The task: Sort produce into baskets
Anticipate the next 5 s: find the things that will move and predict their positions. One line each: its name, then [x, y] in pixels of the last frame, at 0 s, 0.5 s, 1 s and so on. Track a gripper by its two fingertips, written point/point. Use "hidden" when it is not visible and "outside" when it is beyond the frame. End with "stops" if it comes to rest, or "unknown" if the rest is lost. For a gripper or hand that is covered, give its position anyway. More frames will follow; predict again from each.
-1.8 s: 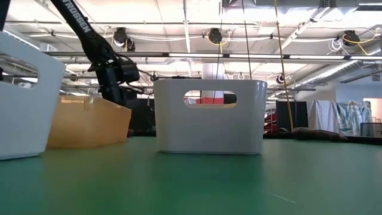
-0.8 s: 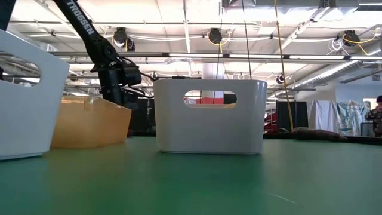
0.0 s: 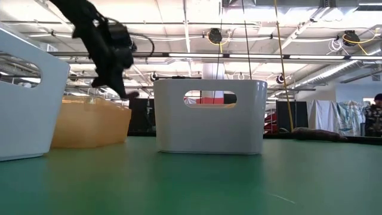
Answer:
white plastic basket: [28, 96] [28, 96] [28, 96] [28, 96] [28, 96] [28, 96] [28, 96] [23, 97] [19, 97] stops
robot's left gripper: [124, 97]/[124, 97] [77, 35]/[77, 35] [66, 1]/[66, 1] outside outside outside [35, 78]/[19, 70] outside outside [57, 62]/[41, 52] [73, 53]/[60, 41]

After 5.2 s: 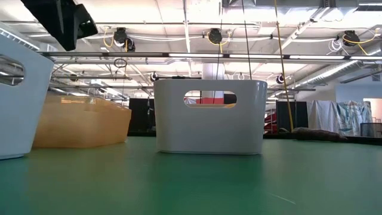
robot's left gripper: [67, 49]/[53, 34] [65, 38]/[52, 21] [109, 27]/[102, 15] [146, 14]/[143, 3] [132, 26]/[131, 18] [117, 40]/[118, 34] [112, 35]/[112, 28] [115, 23]/[114, 18] [110, 14]/[107, 6] [96, 13]/[93, 3] [98, 18]/[98, 11]
robot's right gripper: outside outside outside outside outside outside outside outside/[85, 27] [209, 61]/[215, 67] [251, 87]/[262, 90] [289, 123]/[303, 122]

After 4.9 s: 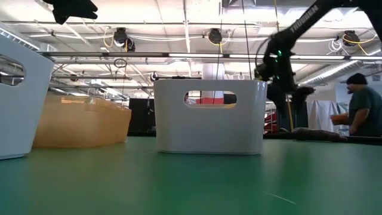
long dark sweet potato: [317, 135] [317, 135] [320, 135] [304, 128] [254, 100] [156, 45] [79, 13] hidden hidden hidden hidden
robot's left gripper: [98, 18]/[97, 10] [99, 19]/[99, 13] [99, 20]/[100, 14] [99, 20]/[100, 14] [98, 21]/[98, 14] [84, 38]/[83, 33] [80, 41]/[80, 36] [85, 36]/[86, 30] [82, 38]/[84, 31] [82, 38]/[84, 31] [99, 31]/[98, 20]
robot's right gripper: [285, 116]/[299, 116] [290, 130]/[303, 129] [291, 136]/[300, 136] [301, 142]/[305, 141] [234, 104]/[239, 107] [153, 23]/[157, 32] outside outside outside outside outside

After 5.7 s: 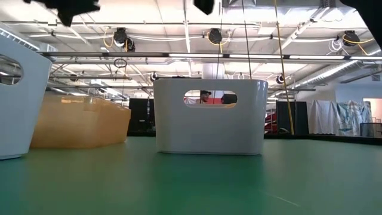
robot's left gripper: [102, 6]/outside [91, 17]/[91, 9] [84, 22]/[85, 15] [83, 30]/[83, 22] [95, 33]/[93, 23] [98, 38]/[95, 27] [98, 44]/[97, 33] [100, 47]/[98, 37] [100, 52]/[100, 45] stops
robot's right gripper: outside outside [239, 24]/[239, 24] [264, 21]/[264, 21] [277, 32]/[277, 32] [274, 41]/[274, 41] [289, 37]/[289, 37] [293, 55]/[293, 55] [292, 63]/[292, 63] stops

